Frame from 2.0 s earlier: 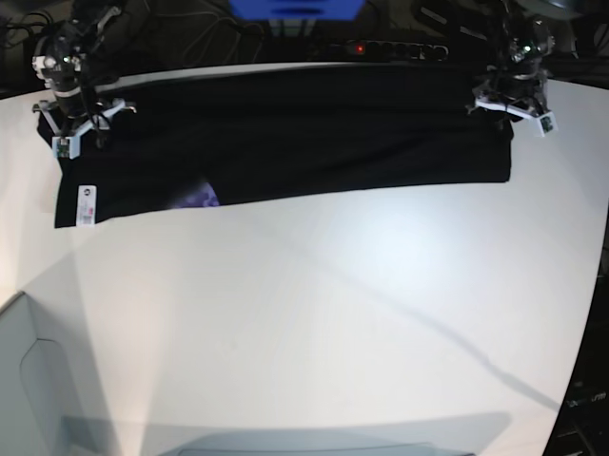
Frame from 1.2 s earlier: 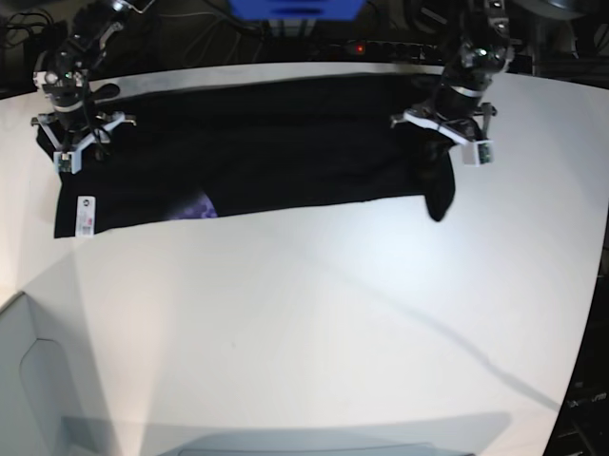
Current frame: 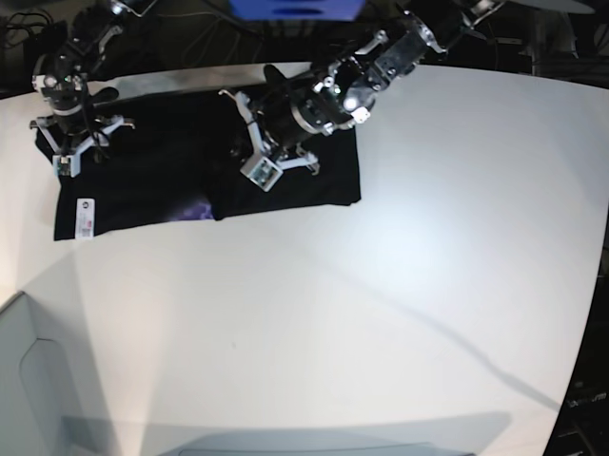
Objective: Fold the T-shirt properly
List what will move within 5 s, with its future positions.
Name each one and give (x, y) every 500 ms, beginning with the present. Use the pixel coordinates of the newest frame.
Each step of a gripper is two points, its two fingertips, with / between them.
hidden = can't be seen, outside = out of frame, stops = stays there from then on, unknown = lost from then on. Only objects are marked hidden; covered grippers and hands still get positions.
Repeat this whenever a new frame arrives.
black printed T-shirt: (203, 156) (199, 157) (197, 157) (198, 157) (198, 157) (196, 159) (195, 160) (196, 163) (197, 165) stops
robot's left gripper: (232, 158)/(228, 155) (215, 161)/(211, 158) (214, 181)/(190, 161) (250, 175)/(226, 155) (175, 158)/(156, 134) (318, 207)/(291, 191) (352, 183)/(326, 175) (348, 196)/(321, 189) stops
robot's right gripper: (103, 159)/(83, 158) (103, 159)/(83, 159) (103, 160)/(83, 159) (84, 189)/(63, 188) (72, 195)/(51, 194) (59, 186)/(31, 182) (73, 165)/(47, 161) (73, 177)/(47, 174) (82, 183)/(58, 180) (83, 181)/(79, 181) (76, 200)/(71, 201)

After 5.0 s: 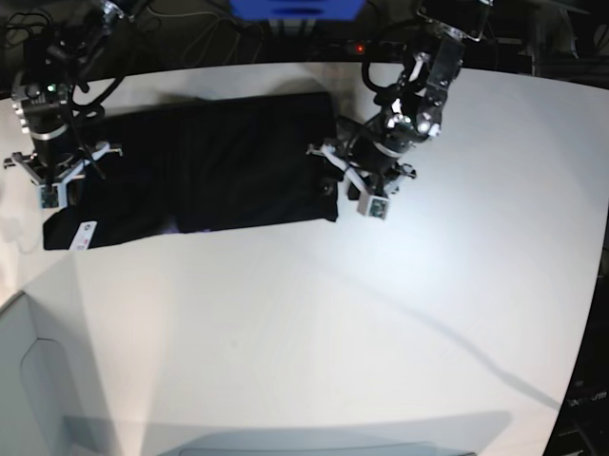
black printed T-shirt: (198, 167) (237, 167) (270, 169) (275, 169) (276, 169) (277, 169) stops
robot's left gripper: (350, 197)/(323, 191) (350, 197)/(324, 191) (354, 198)/(328, 191) (387, 207)/(359, 204) (464, 197)/(437, 200) (516, 196)/(491, 205) (517, 199)/(493, 208) (534, 200)/(510, 209) (547, 197)/(523, 207) (547, 199)/(523, 209) (545, 189)/(521, 199)
robot's right gripper: (76, 200)/(71, 201) (217, 183)/(213, 185) (329, 170)/(326, 174) (320, 161)/(317, 165) (318, 173)/(299, 194) (293, 163)/(273, 182) (340, 112)/(325, 134) (301, 143)/(285, 166) (298, 194)/(279, 215) (338, 150)/(323, 171) (351, 183)/(336, 203)

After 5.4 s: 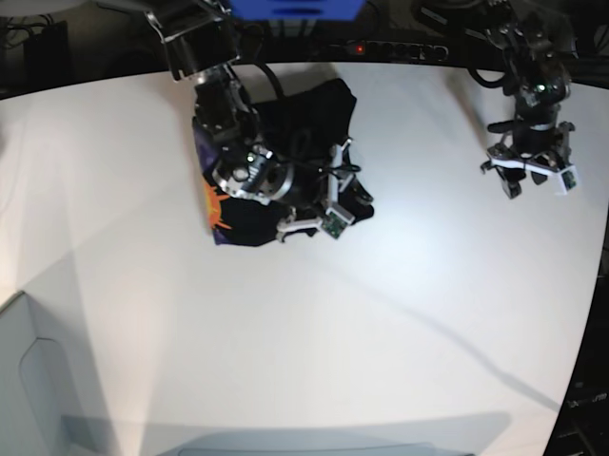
black printed T-shirt: (281, 166) (281, 166) (280, 167) (268, 172) (240, 180) (221, 191) (210, 199) (216, 202) (221, 201) stops
robot's left gripper: (534, 184)/(510, 195) (448, 186)/(420, 196) (353, 166)/(319, 172) (322, 179)/(316, 179) (271, 224)/(267, 218) (208, 248)/(205, 237) (224, 327)/(209, 290) (434, 318)/(395, 303) (490, 218)/(454, 215) (482, 182)/(446, 178) (477, 147)/(441, 144)
robot's right gripper: (366, 197)/(351, 217) (273, 223)/(252, 241) (225, 226)/(199, 243) (177, 243)/(149, 256) (111, 236)/(83, 242) (88, 200)/(61, 201) (103, 195)/(76, 195) (135, 180)/(108, 182) (143, 173)/(115, 177) (249, 203)/(246, 205) (268, 155)/(267, 156)

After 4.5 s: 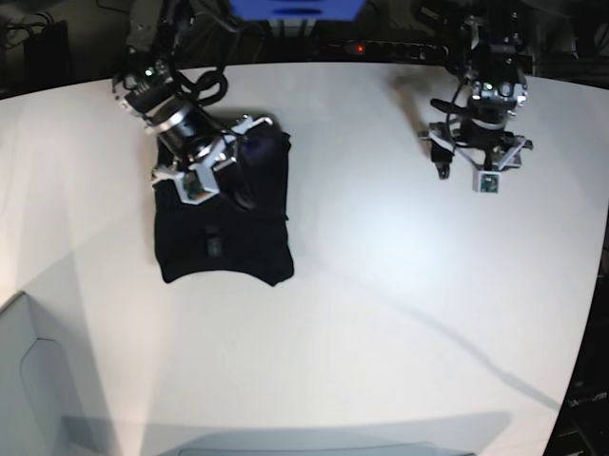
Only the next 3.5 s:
robot's left gripper: (482, 182)/(446, 178) (477, 147)/(441, 144) (470, 141)/(434, 138) (469, 134)/(434, 131) (461, 116)/(432, 112) (447, 72)/(447, 72) outside (419, 8)/(419, 8)
robot's right gripper: (249, 203)/(246, 205) (268, 155)/(267, 156) (259, 176)/(257, 177) (269, 194)/(267, 195) (209, 192)/(207, 193) (124, 93)/(122, 93) (139, 23)/(137, 24) (179, 22)/(177, 22)

